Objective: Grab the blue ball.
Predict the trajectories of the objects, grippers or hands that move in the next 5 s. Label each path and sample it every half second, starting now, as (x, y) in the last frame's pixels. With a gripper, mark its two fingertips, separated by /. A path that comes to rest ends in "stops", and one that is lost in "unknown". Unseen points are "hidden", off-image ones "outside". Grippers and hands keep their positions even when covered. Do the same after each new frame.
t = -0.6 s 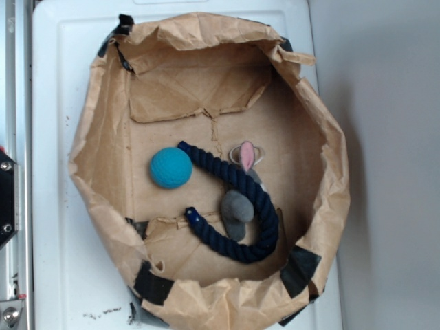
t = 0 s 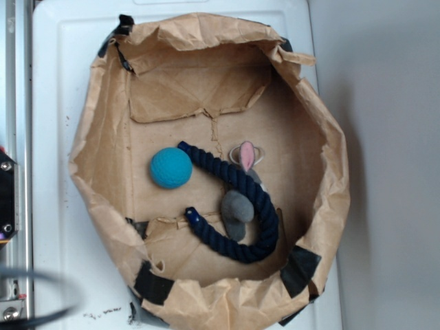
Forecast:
blue ball: (170, 168) (170, 168) (170, 168) (170, 168) (170, 168) (170, 167) (165, 164) (160, 160) (162, 155) (176, 141) (192, 119)
black robot gripper: outside outside outside (188, 225)/(214, 132) (193, 214)/(217, 133) (191, 211)/(213, 134) (179, 199)/(198, 137) (168, 187)/(183, 139) (168, 174)/(179, 137) (190, 156)/(197, 121) (210, 132)/(211, 100)

